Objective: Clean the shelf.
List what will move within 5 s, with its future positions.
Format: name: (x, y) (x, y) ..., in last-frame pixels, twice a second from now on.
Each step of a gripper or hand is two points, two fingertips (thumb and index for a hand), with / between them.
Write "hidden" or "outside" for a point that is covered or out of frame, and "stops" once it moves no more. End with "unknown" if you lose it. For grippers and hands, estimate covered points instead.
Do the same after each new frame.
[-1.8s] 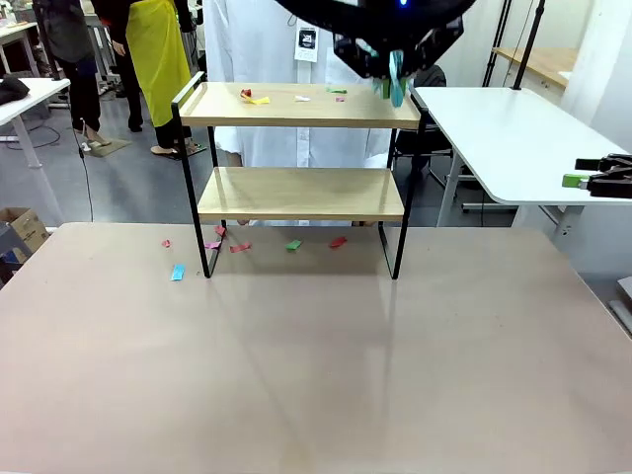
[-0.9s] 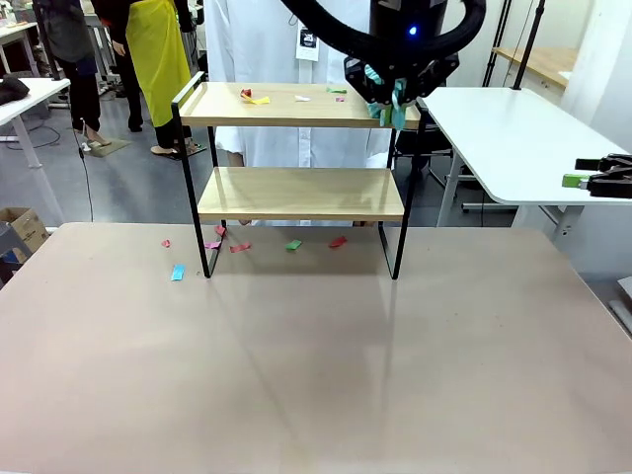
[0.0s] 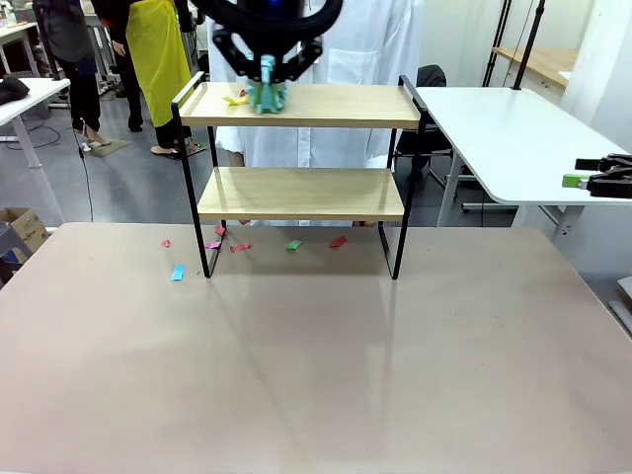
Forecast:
teal microfiber duster: (267, 87) (194, 83) (146, 24) (148, 30) (194, 25) (222, 55) (180, 186) (167, 250) (166, 260) stops
yellow paper scrap: (236, 100) (165, 110) (132, 287) stops
red paper scrap: (244, 93) hidden (191, 241) (191, 243) (191, 243) (191, 243) (191, 243) hidden hidden hidden hidden
hand on the right: (355, 222)/(366, 225) (357, 222)/(367, 225) (357, 222)/(367, 225) (357, 222)/(367, 225) (357, 222)/(367, 225) (357, 222)/(367, 225) (355, 222)/(366, 225) (354, 222)/(365, 225) (350, 221)/(359, 225) (331, 215)/(334, 222) (312, 209)/(309, 220)
robot's left gripper: (268, 100)/(260, 99) (182, 96)/(173, 93) (140, 34)/(129, 30) (146, 41)/(135, 38) (165, 15)/(155, 14) (112, 89)/(107, 88) (32, 171)/(33, 166) (41, 232)/(44, 226) stops

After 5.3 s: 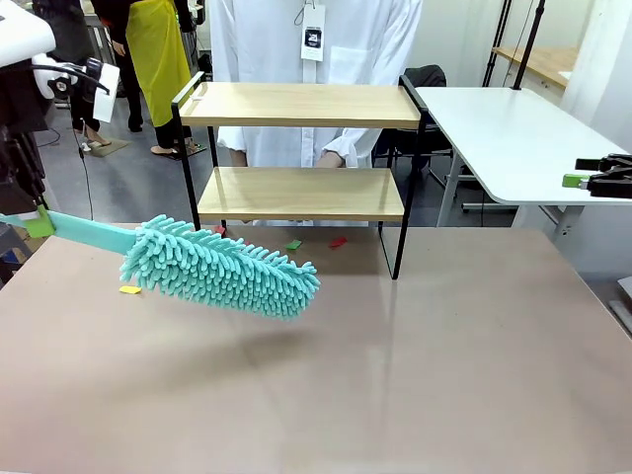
teal microfiber duster: (166, 259) (166, 259) (166, 259) (167, 259) (209, 257) (263, 274) (282, 287) (308, 284) (344, 275) (355, 263) (359, 256)
hand on the right: (301, 205)/(294, 218) (291, 223)/(295, 235) (292, 226)/(295, 239) (291, 226)/(295, 239) (294, 221)/(298, 234) (334, 218)/(341, 227) (358, 221)/(368, 225) (357, 222)/(367, 225) (357, 222)/(367, 225) outside outside
robot's left gripper: (42, 232)/(44, 226) (42, 232)/(44, 226) (42, 232)/(44, 226) (42, 232)/(44, 226) (103, 256)/(102, 251) (182, 296)/(176, 291) (215, 317)/(209, 313) (256, 320)/(250, 317) (313, 316)/(306, 315) (336, 309)/(328, 309) (356, 298)/(348, 299)

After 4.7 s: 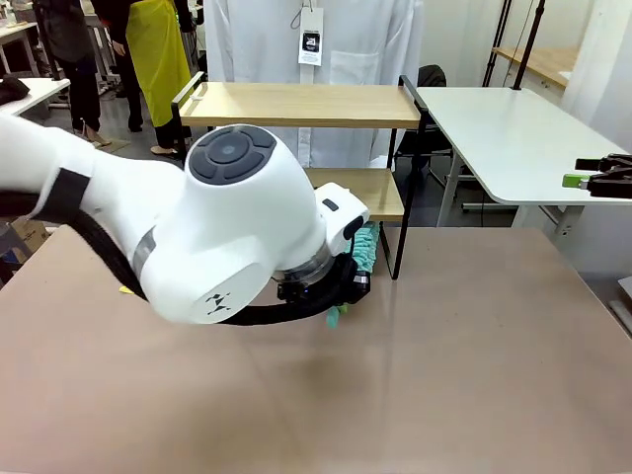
teal microfiber duster: (354, 259) (361, 255) (363, 272) (357, 273) (321, 271) (257, 265) (217, 243) (245, 244) (289, 250) (287, 263) (217, 274)
robot's left gripper: (343, 307)/(336, 307) (357, 300)/(349, 300) (362, 319)/(355, 319) (359, 321)/(352, 321) (319, 323)/(312, 323) (253, 311)/(246, 312) (196, 281)/(188, 280) (218, 280)/(210, 279) (260, 279)/(254, 278) (249, 287)/(244, 285) (146, 284)/(143, 280)

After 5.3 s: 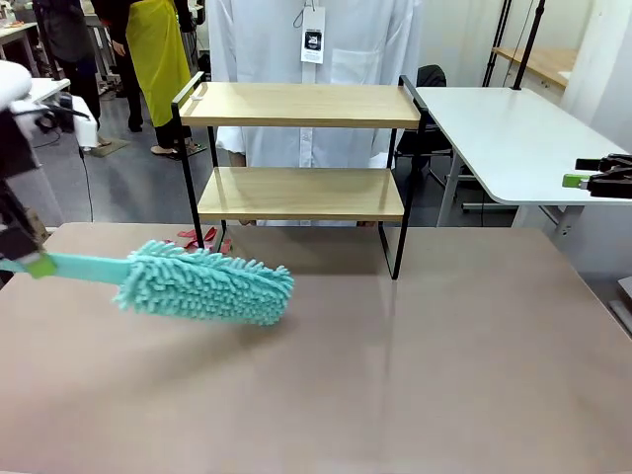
teal microfiber duster: (148, 280) (138, 275) (137, 275) (136, 275) (147, 267) (206, 250) (263, 235) (267, 236) (271, 237) stops
robot's left gripper: (45, 273)/(44, 268) (27, 254)/(27, 248) (25, 254)/(24, 248) (25, 254)/(24, 248) (28, 252)/(27, 247) (87, 245)/(87, 240) (158, 250)/(159, 245) stops
robot's right gripper: (577, 166)/(565, 179) (577, 166)/(565, 179) (577, 166)/(565, 179) (577, 166)/(565, 179) (569, 162)/(560, 176) (531, 143)/(539, 157) (514, 148)/(543, 157) (512, 157)/(542, 165) (487, 163)/(514, 176) (430, 207)/(447, 226) (412, 216)/(427, 235)

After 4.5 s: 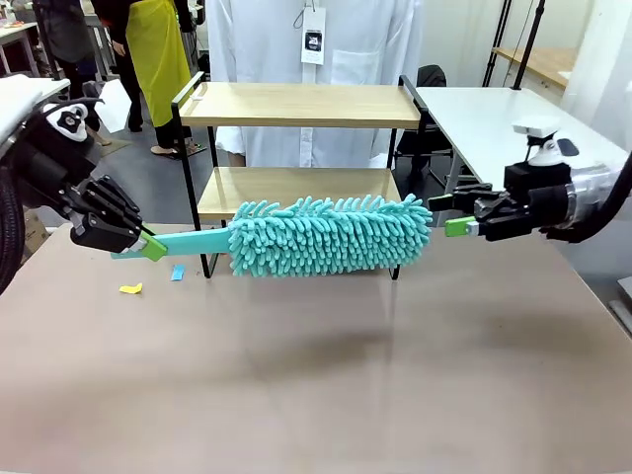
teal microfiber duster: (275, 238) (274, 238) (274, 238) (273, 238) (273, 238) (273, 237) (274, 236) (274, 237) (274, 237) (290, 192) (357, 59)
robot's left gripper: (160, 254)/(160, 248) (160, 254)/(160, 248) (160, 254)/(160, 248) (159, 254)/(160, 248) (159, 254)/(159, 248) (159, 254)/(159, 248) (154, 257)/(157, 238) (127, 222)/(132, 199) (17, 189)/(43, 161) stops
robot's right gripper: (430, 207)/(447, 226) (412, 216)/(427, 235) (385, 217)/(399, 235) (364, 228)/(376, 244) (363, 234)/(367, 238) (363, 234)/(366, 238) (365, 232)/(368, 236) (365, 233)/(368, 237) (365, 233)/(368, 237) (374, 209)/(377, 213) (459, 72)/(460, 75)

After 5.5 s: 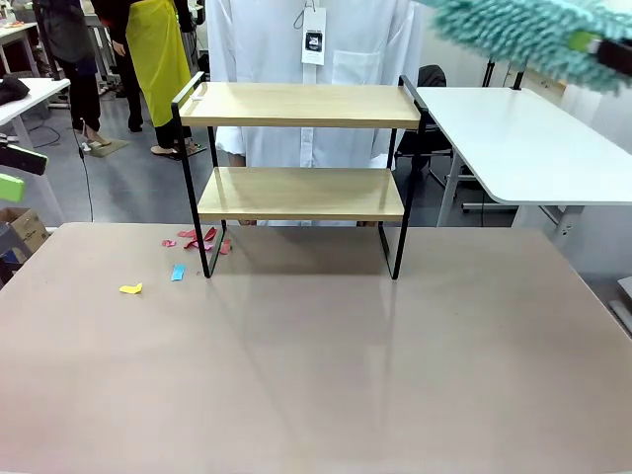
teal microfiber duster: (504, 25) (586, 65) (588, 117) (571, 171) (573, 167) (573, 167) (570, 167) (567, 168) (566, 167) (567, 168) (570, 176)
hand on the right: (358, 222)/(368, 225) (358, 222)/(368, 225) (358, 222)/(368, 225) (358, 222)/(368, 225) (357, 222)/(367, 225) (479, 160)/(478, 181) (517, 136)/(509, 160) (519, 135)/(509, 158) (518, 135)/(509, 157) (519, 136)/(509, 158) (522, 141)/(512, 164)
robot's right gripper: (579, 37)/(575, 38) outside outside/(630, 145) (612, 182)/(605, 182) (614, 179)/(607, 179) (614, 179)/(607, 179) (614, 179)/(607, 178) outside/(594, 181) outside/(620, 154) outside outside

